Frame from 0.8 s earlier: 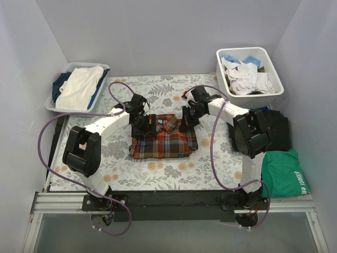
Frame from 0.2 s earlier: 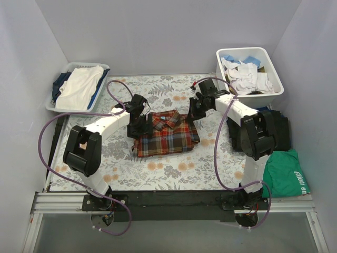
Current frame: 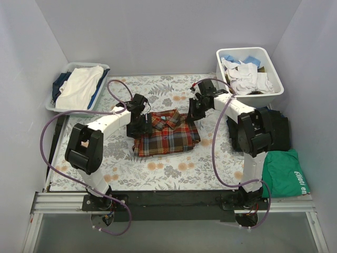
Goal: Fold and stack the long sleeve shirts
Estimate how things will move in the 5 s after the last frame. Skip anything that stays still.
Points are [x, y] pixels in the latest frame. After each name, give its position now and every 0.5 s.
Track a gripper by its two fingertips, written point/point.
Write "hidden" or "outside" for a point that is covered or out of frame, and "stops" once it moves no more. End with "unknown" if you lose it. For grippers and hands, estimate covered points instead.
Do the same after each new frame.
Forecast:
folded red plaid shirt: [165, 135] [165, 135] [165, 135] [165, 136] [165, 136] [165, 136] [166, 136] [175, 137] [184, 137] [212, 132] [240, 128]
robot's left gripper: [136, 137]/[150, 136] [138, 120]/[152, 118] [146, 136]/[159, 134] [141, 140]/[154, 139] [135, 127]/[152, 123] [124, 135]/[139, 126] [126, 142]/[140, 133] [128, 142]/[141, 132] [120, 120]/[134, 110] stops
robot's right gripper: [187, 121]/[187, 121] [186, 114]/[192, 114] [176, 133]/[181, 132] [179, 139]/[184, 139] [188, 129]/[201, 129] [184, 129]/[194, 131] [178, 130]/[185, 132] [179, 138]/[179, 138] [204, 135]/[204, 135] [245, 123]/[245, 123] [269, 127]/[269, 127]

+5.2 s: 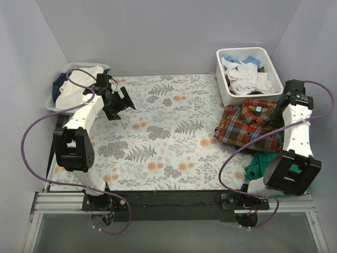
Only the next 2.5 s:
folded red plaid shirt: [252, 126] [259, 121] [262, 118] [262, 122] [266, 122] [269, 122]
robot's left gripper: [121, 118]/[135, 108] [120, 118]/[135, 109] [120, 119]/[135, 110] [120, 118]/[136, 109] [127, 113]/[143, 107] [130, 107]/[147, 103]
robot's right gripper: [278, 129]/[278, 129] [287, 123]/[287, 123] [290, 110]/[297, 113] [280, 103]/[295, 110] [225, 106]/[241, 107] [194, 116]/[208, 112]

